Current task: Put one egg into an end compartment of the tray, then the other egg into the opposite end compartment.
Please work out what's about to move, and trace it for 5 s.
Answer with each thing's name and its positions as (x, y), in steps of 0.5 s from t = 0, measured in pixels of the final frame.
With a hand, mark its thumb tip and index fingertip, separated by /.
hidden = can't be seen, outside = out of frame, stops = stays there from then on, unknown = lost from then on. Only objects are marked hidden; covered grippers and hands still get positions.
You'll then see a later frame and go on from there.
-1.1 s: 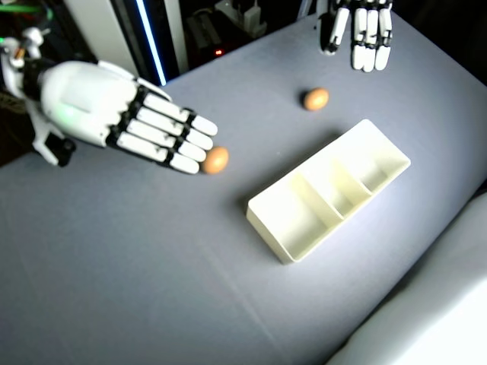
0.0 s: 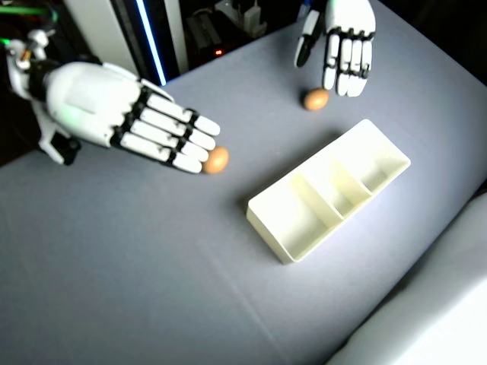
brown egg: (316, 99) (312, 93) (328, 78) (373, 100) (375, 144) (366, 173) (365, 176) (370, 176) stops
brown egg: (215, 160) (215, 160) (215, 160) (215, 160) (215, 160) (215, 160) (215, 160) hidden hidden (303, 205) (303, 213)
left robot hand: (173, 102)/(218, 132) (173, 103)/(218, 133) (175, 102)/(218, 131) (175, 103)/(218, 133) (176, 106)/(218, 136) (179, 121)/(223, 142) (194, 144)/(235, 159) (212, 154)/(244, 162) (249, 162)/(277, 167) (285, 182)/(323, 194) (266, 162)/(311, 181)
right robot hand: (299, 65)/(327, 87) (301, 80)/(318, 106) (318, 72)/(334, 92) (357, 95)/(384, 115) (361, 132)/(388, 158) (349, 98)/(389, 123) (345, 57)/(380, 73) (349, 40)/(382, 53) (351, 41)/(380, 53) (348, 44)/(376, 57) (345, 41)/(384, 49)

